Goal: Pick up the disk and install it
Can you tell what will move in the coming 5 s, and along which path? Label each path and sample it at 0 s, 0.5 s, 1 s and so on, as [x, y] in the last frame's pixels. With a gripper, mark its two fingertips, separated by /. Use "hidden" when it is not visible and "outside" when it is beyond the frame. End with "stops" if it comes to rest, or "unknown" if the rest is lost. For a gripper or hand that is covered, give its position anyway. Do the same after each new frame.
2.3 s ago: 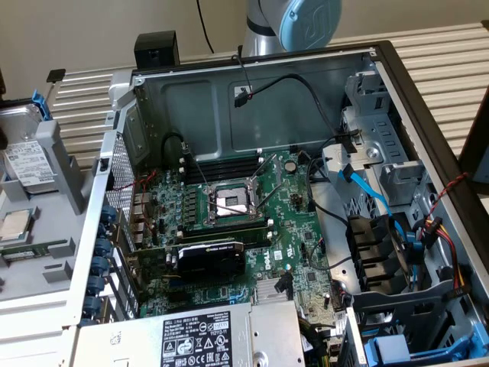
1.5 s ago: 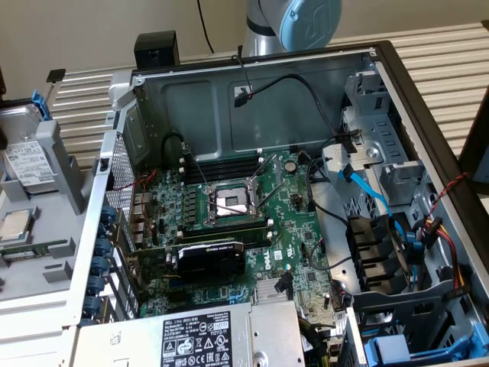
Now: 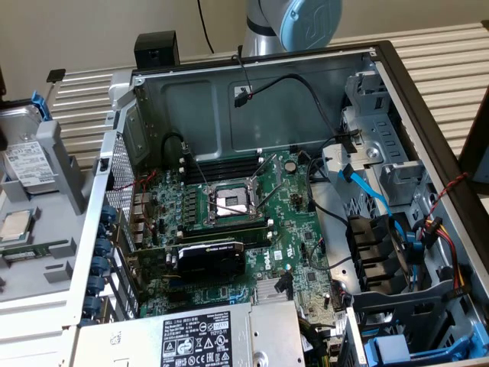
hard drive in blue caddy: [21, 148] [21, 147] [21, 146] [21, 145] [21, 144] [20, 141] [18, 136] [15, 126] [11, 114] [7, 100] [4, 85]
black robot gripper: [2, 148]/[5, 133] [2, 147]/[4, 132] [2, 146]/[4, 131] [2, 145]/[4, 130] [2, 144]/[4, 129] [1, 141]/[3, 126] [0, 138]/[2, 122] outside outside outside outside

